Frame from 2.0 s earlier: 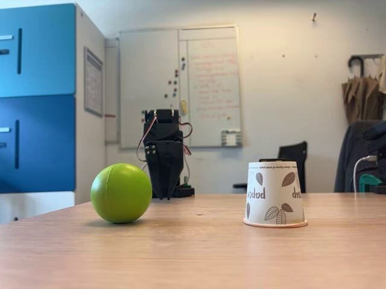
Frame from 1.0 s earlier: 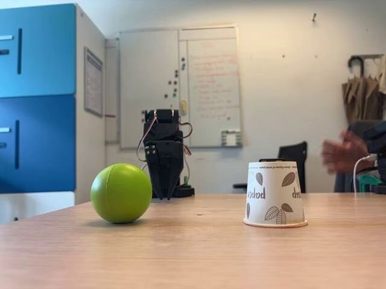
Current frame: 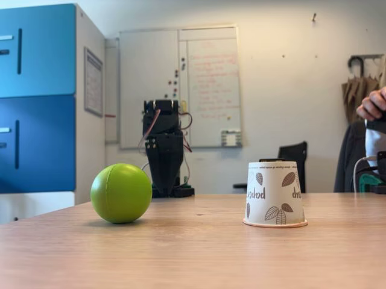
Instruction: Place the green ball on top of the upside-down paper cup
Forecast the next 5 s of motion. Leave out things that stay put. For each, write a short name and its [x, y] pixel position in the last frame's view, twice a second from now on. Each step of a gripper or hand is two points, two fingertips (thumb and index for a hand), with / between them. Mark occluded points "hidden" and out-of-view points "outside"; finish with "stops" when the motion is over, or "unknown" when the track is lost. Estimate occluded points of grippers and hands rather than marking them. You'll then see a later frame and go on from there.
green ball: [121, 193] [121, 193] [121, 193] [121, 193] [121, 193] [122, 194] [121, 189] [118, 162] [134, 109] [207, 49] [269, 55]
gripper: [165, 191]/[165, 191] [163, 151]/[160, 151] [161, 138]/[138, 138] [158, 151]/[108, 151] [152, 173]/[93, 173] [153, 201]/[94, 201] [148, 205]/[105, 206] [143, 200]/[108, 200] [143, 102]/[108, 99] [223, 25]/[191, 17] [295, 54]/[269, 46]

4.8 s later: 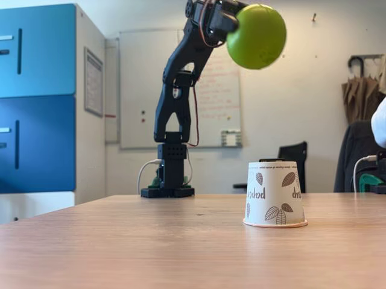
green ball: [256, 37] [283, 83] [277, 108] [270, 132] [267, 137] [263, 138] [259, 138] stops
leaf-patterned paper cup: [274, 194] [274, 194] [274, 194] [274, 194] [271, 194] [265, 194] [261, 194] stops
human hand: outside outside outside outside outside outside outside [385, 84]/[382, 89] [385, 114]/[381, 114] [385, 125]/[381, 129] [380, 121]/[368, 127]
gripper: [276, 34]/[249, 25] [311, 88]/[286, 83] [308, 124]/[282, 121] [292, 140]/[265, 138] [291, 143]/[254, 141] [290, 120]/[248, 116] [282, 65]/[239, 55] [188, 32]/[159, 25] [155, 142]/[155, 142] [158, 191]/[158, 191] [158, 200]/[158, 200]

